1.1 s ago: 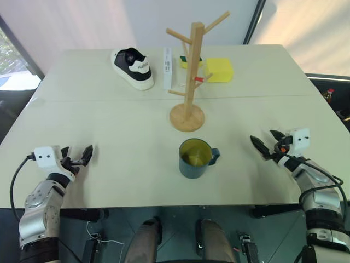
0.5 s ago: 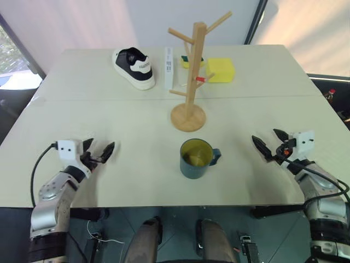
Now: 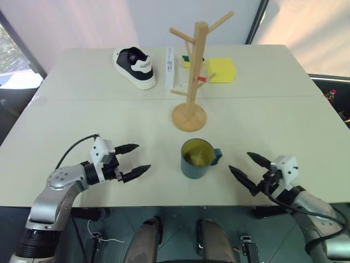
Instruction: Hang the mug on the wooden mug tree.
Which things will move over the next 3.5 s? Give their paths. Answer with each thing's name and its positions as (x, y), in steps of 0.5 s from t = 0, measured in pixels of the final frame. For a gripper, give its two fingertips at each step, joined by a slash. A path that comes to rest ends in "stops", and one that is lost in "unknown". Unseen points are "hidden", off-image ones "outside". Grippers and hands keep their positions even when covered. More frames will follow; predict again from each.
teal mug with yellow interior: (198, 158) (198, 158) (198, 158) (202, 158) (208, 141) (207, 106) (197, 98) (192, 97)
left gripper: (139, 145)/(151, 165) (145, 148)/(155, 171) (147, 148)/(157, 170) (147, 146)/(158, 169) (145, 139)/(157, 162) (146, 124)/(159, 147) (148, 117)/(162, 141) (149, 113)/(164, 138)
right gripper: (229, 165)/(247, 152) (215, 165)/(233, 152) (210, 163)/(226, 148) (213, 155)/(222, 145) (219, 129)/(221, 125) (216, 88)/(218, 84) (206, 80)/(208, 76) (199, 79)/(206, 72)

